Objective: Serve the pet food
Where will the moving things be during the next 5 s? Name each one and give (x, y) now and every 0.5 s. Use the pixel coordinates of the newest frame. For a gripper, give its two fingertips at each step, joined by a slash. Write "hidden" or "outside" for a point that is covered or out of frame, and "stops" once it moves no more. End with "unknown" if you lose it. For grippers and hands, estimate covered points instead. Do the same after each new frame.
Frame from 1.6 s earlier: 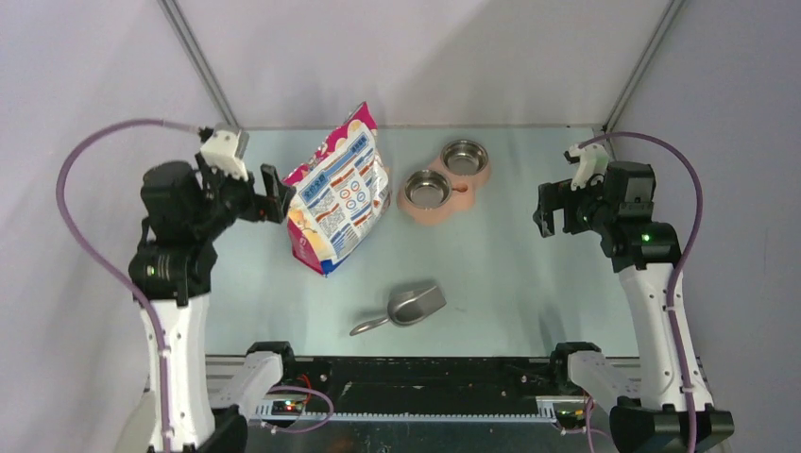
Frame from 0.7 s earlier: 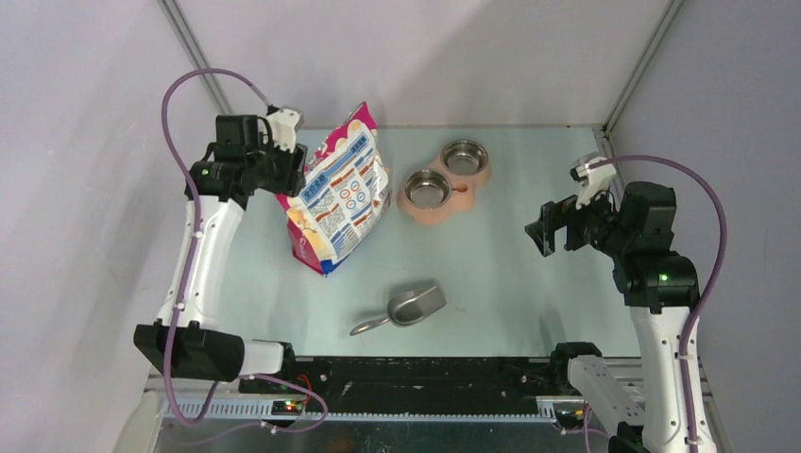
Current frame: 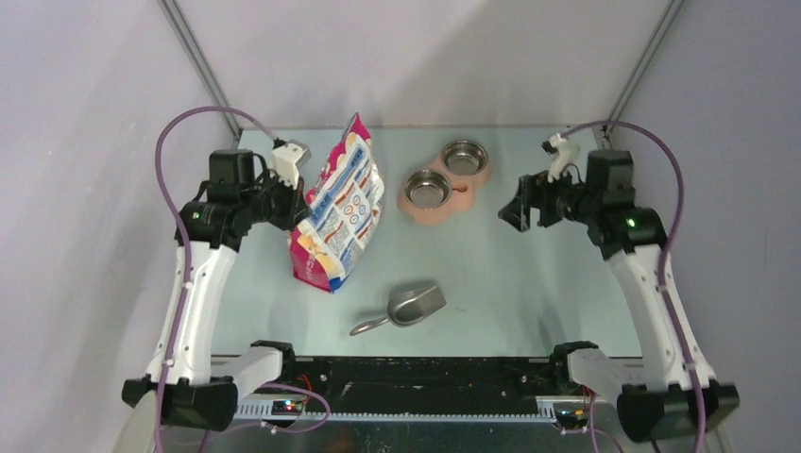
pink and white pet food bag: (337, 209) (337, 218) (338, 225) stops
robot's left gripper: (312, 211)/(312, 211) (325, 229)/(326, 229) (287, 129)/(309, 129) (313, 125)/(328, 123) (318, 127)/(323, 126) (321, 131)/(326, 131) (326, 136)/(331, 136) (315, 135)/(328, 134) (316, 135)/(324, 134) (319, 143)/(327, 142) (325, 153)/(334, 154)
robot's right gripper: (498, 213)/(525, 202) (424, 176)/(446, 165) (410, 153)/(435, 146) (439, 213)/(461, 198) (450, 218)/(472, 202) (458, 217)/(480, 204) (462, 217)/(485, 205) (462, 219)/(485, 208) (463, 220)/(486, 209) (463, 218)/(486, 206) (448, 192)/(470, 176)

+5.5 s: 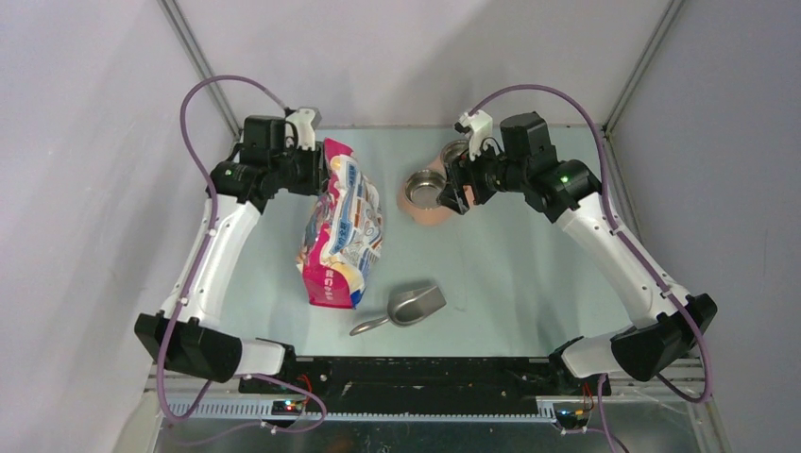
robot's left gripper: (322, 182)/(333, 184) (328, 182)/(340, 184) (341, 153)/(353, 155) (328, 186)/(341, 188) (320, 239)/(334, 242) (322, 132)/(341, 138) (326, 139)/(349, 146) (293, 184)/(314, 192) (306, 229)/(323, 236) (285, 249)/(306, 261) (288, 219)/(309, 230)
robot's right gripper: (438, 200)/(459, 181) (437, 200)/(458, 181) (428, 202)/(449, 184) (434, 206)/(456, 187) (436, 214)/(457, 195) (441, 213)/(462, 193) (460, 208)/(484, 191) (476, 216)/(502, 195) (492, 206)/(520, 188) (486, 205)/(513, 188) (477, 207)/(503, 189)

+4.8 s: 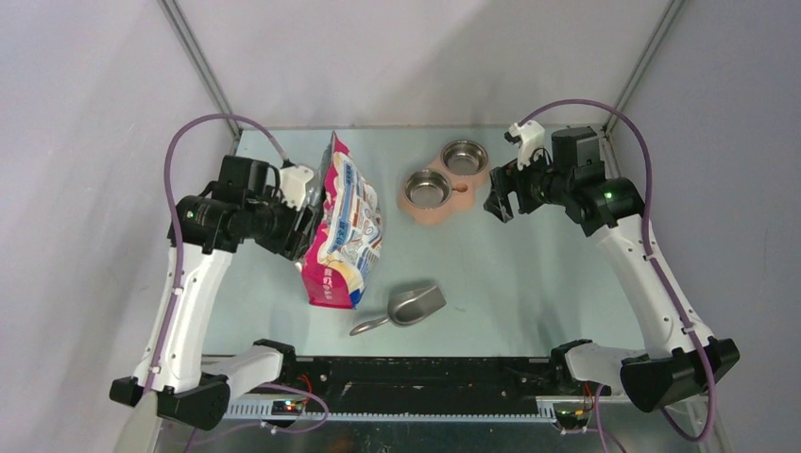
pink and white pet food bag: (340, 225) (339, 225) (339, 225) (339, 225) (339, 225) (339, 225) (340, 222) (346, 220) (346, 220) (343, 216) (333, 208)
robot's left gripper: (287, 237)/(309, 249) (310, 181)/(322, 186) (327, 173)/(327, 173) (331, 172)/(331, 172) (327, 173)/(327, 173) (325, 199)/(328, 199) (316, 194)/(316, 194) (296, 183)/(296, 183) (302, 192)/(323, 193) (299, 197)/(299, 197) (287, 161)/(287, 161)
robot's right gripper: (485, 206)/(511, 188) (432, 169)/(455, 155) (354, 174)/(380, 164) (323, 197)/(349, 187) (333, 201)/(338, 199) (339, 194)/(350, 191) (346, 185)/(346, 185) (394, 172)/(394, 172) (356, 170)/(371, 159) (367, 154)/(367, 154) (366, 149)/(367, 149)

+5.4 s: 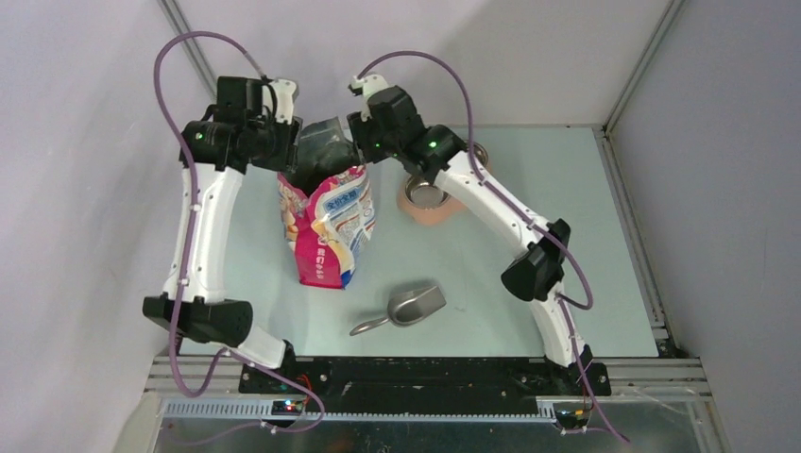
metal scoop: (407, 308) (407, 308) (407, 308) (407, 308) (407, 308) (407, 308) (407, 308) (408, 308) (424, 283) (405, 166) (382, 149)
robot's left gripper: (277, 158)/(296, 162) (242, 195)/(289, 218) (328, 260)/(350, 285) (326, 268)/(346, 297) (323, 266)/(344, 294) (381, 229)/(388, 270) (407, 271)/(416, 291) (410, 293)/(412, 297) (427, 278)/(427, 278) (402, 147)/(402, 147) (370, 137)/(370, 137)
robot's right gripper: (356, 148)/(368, 142) (437, 188)/(463, 157) (463, 265)/(479, 232) (472, 259)/(486, 223) (510, 250)/(533, 215) (524, 248)/(556, 231) (524, 208)/(550, 206) (534, 206)/(559, 208) (537, 205)/(561, 208) (475, 208)/(499, 193) (387, 197)/(411, 172)

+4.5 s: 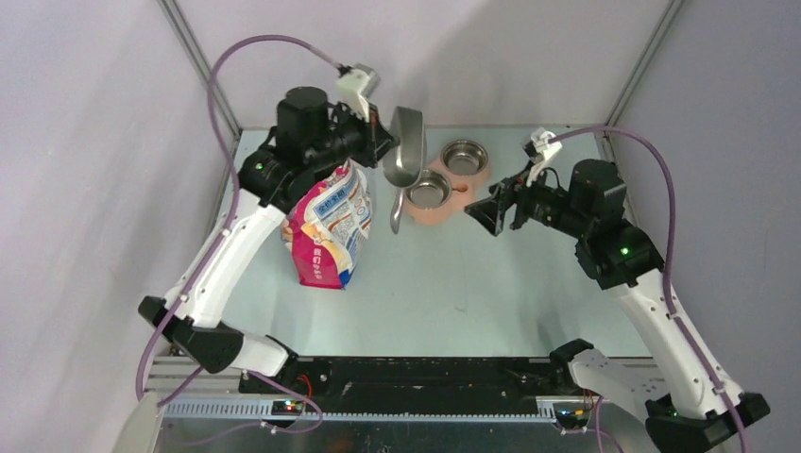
metal scoop: (403, 155) (380, 148) (363, 144) (355, 151) (373, 185) (394, 219) (396, 227) (399, 233) (386, 221) (379, 216) (380, 211)
robot's left gripper: (398, 139)/(398, 139) (369, 139)/(369, 139) (354, 139)/(354, 139) (352, 153)/(352, 153) (320, 169)/(341, 170) (304, 171)/(332, 212) (395, 195)/(396, 226) (409, 216)/(409, 216) (377, 202)/(377, 202) (371, 190)/(371, 190) (375, 191)/(375, 191)
robot's right gripper: (466, 205)/(489, 188) (380, 199)/(404, 175) (380, 195)/(389, 188) (376, 208)/(387, 197) (399, 210)/(402, 207) (435, 248)/(437, 245) (435, 253)/(437, 250) (440, 256)/(442, 252) (452, 216)/(464, 194) (432, 166)/(441, 166) (412, 197)/(417, 194)

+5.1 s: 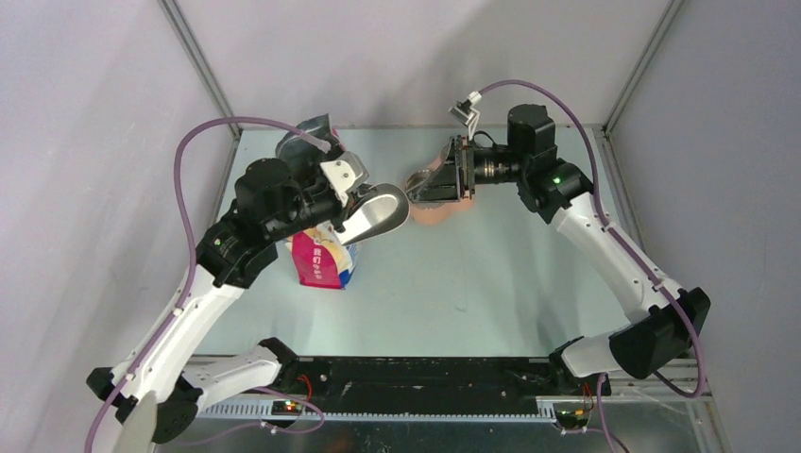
metal scoop: (380, 210) (384, 207) (387, 205) (391, 206) (437, 201) (455, 186) (452, 183) (409, 152) (383, 162) (383, 161) (376, 146)
robot's left gripper: (377, 190)/(377, 190) (383, 186)/(383, 186) (385, 185)/(385, 185) (385, 185)/(388, 189) (279, 125)/(316, 137) (262, 162)/(294, 163) (292, 171)/(292, 171) (325, 184)/(325, 184) (335, 186)/(335, 186) (264, 147)/(300, 150) (292, 164)/(310, 165)
robot's right gripper: (412, 198)/(417, 195) (416, 185)/(421, 183) (418, 179)/(422, 179) (421, 179)/(424, 178) (465, 185)/(470, 182) (476, 169)/(482, 165) (474, 165)/(480, 162) (434, 136)/(440, 131) (387, 153)/(393, 147) (400, 152)/(406, 145) (411, 147)/(417, 139)

